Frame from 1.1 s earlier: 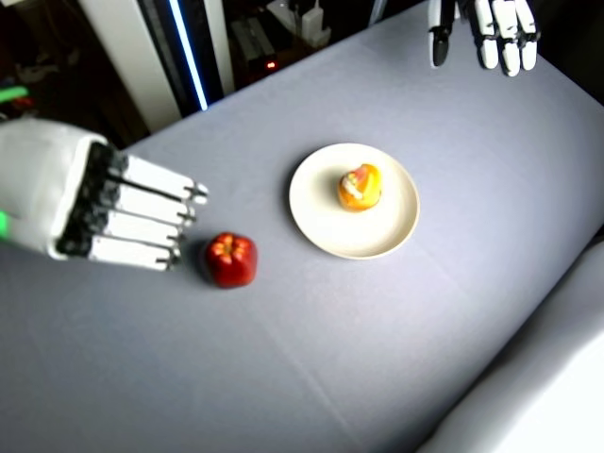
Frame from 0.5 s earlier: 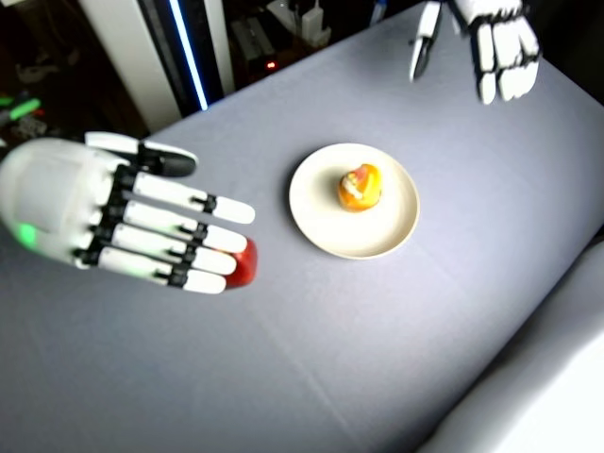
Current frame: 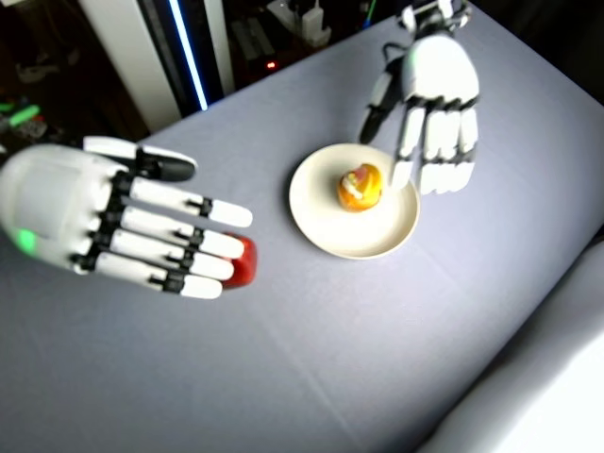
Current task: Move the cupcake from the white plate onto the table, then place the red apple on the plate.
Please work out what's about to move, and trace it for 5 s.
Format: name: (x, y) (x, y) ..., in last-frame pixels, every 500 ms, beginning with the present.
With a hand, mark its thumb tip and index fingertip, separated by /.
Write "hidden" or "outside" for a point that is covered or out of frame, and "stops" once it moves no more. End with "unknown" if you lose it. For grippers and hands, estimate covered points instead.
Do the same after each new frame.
orange frosted cupcake: (360, 188) (368, 176) (377, 164) (385, 152) (410, 139) (434, 126) (439, 124) stops
red apple: (230, 260) (230, 260) (230, 260) (230, 260) (230, 260) (230, 260) (238, 254) (247, 247) (288, 225) hidden (360, 201)
left robot hand: (193, 170)/(251, 218) (195, 174)/(253, 221) (197, 177)/(254, 225) (199, 181)/(256, 228) (200, 186)/(264, 223) (200, 191)/(273, 218) (212, 204)/(280, 226) (226, 219)/(287, 238) (302, 191)/(353, 189) (349, 169)/(406, 157) (352, 163)/(426, 145)
right robot hand: (364, 143)/(398, 187) (365, 145)/(395, 181) (366, 147)/(393, 176) (366, 149)/(390, 170) (379, 130)/(416, 158) (392, 111)/(443, 146) (396, 100)/(458, 130) (398, 92)/(470, 113) (397, 79)/(478, 83) (394, 73)/(477, 69) (395, 75)/(479, 72)

